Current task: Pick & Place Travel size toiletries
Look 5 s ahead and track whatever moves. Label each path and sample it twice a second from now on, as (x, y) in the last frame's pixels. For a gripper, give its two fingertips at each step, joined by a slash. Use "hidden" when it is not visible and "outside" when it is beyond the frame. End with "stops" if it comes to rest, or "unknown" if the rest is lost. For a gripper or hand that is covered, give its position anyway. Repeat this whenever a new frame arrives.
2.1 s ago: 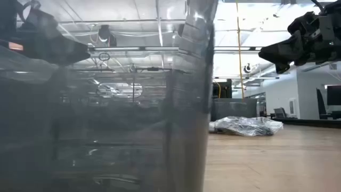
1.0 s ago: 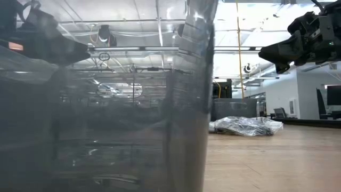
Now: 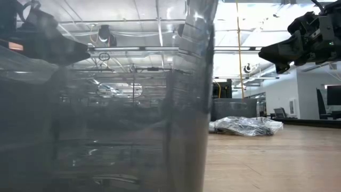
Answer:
robot's right gripper: (262, 63)/(259, 65) (261, 60)/(259, 64) (260, 41)/(258, 46) (260, 48)/(257, 52) (258, 64)/(256, 67) (261, 47)/(258, 52) outside/(244, 6) (241, 60)/(240, 65) (256, 102)/(256, 103) (255, 123)/(254, 122) (259, 129)/(257, 126)

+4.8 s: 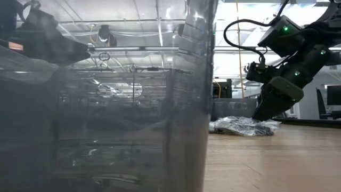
bagged small bottle with white cap: (253, 122) (253, 122) (254, 122) (256, 123) (256, 122) (257, 115) (257, 102) (257, 91) (257, 86) (256, 85) (255, 85)
robot's right gripper: (258, 128)/(256, 126) (258, 128)/(257, 126) (258, 129)/(257, 127) (257, 127)/(256, 127) (256, 127)/(256, 126) (253, 116)/(253, 116) (252, 100)/(252, 101) (253, 89)/(252, 91) (255, 86)/(254, 87) (249, 83)/(249, 84) (246, 85)/(248, 86)

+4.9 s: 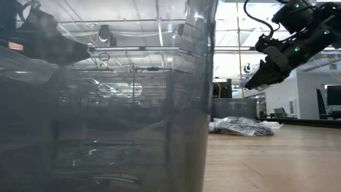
bagged small bottle with white cap: (255, 84) (254, 86) (243, 76) (235, 76) (229, 86) (234, 106) (234, 107) stops
robot's right gripper: (247, 85)/(248, 86) (247, 87)/(249, 87) (239, 76)/(241, 77) (231, 77)/(233, 78) (225, 87)/(228, 87) (227, 103)/(230, 103) (227, 103)/(230, 103) (229, 102)/(233, 102) (228, 69)/(229, 74) (245, 56)/(241, 65) (268, 57)/(259, 68)

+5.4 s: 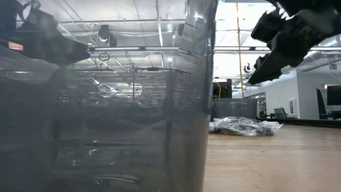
robot's right gripper: (255, 76)/(249, 83) (259, 126)/(255, 125) (259, 128)/(255, 125) (256, 130)/(253, 127) (257, 133)/(254, 130) (257, 133)/(255, 131) (258, 133)/(255, 131) (258, 133)/(255, 131) (257, 133)/(256, 132) (257, 133)/(255, 132) (256, 128)/(254, 127)

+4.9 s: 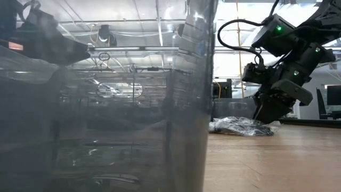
flat whitish toiletry packet: (257, 124) (258, 124) (257, 123) (253, 114) (249, 102) (245, 83) (244, 71) (243, 67) stops
robot's right gripper: (256, 129)/(254, 128) (255, 126)/(253, 125) (254, 126)/(252, 125) (253, 124)/(251, 123) (245, 102)/(244, 102) (241, 81)/(240, 83) (240, 67)/(239, 69) (240, 66)/(239, 68) (237, 66)/(237, 68) (235, 67)/(236, 68) (239, 68)/(241, 67)

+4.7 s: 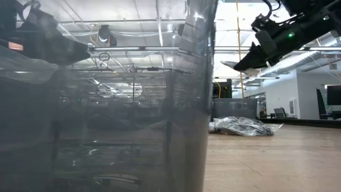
flat whitish toiletry packet: (241, 68) (243, 69) (240, 74) (236, 83) (234, 98) (234, 105) (234, 106) (234, 108) (234, 108) (234, 108) hidden
robot's right gripper: (236, 67)/(237, 67) (239, 68)/(241, 68) (236, 75)/(239, 75) (231, 79)/(234, 80) (226, 97)/(228, 97) (226, 102)/(229, 102) (225, 102)/(230, 102) (219, 98)/(224, 99) (210, 74)/(212, 78) (205, 70)/(203, 74) (212, 118)/(210, 117)

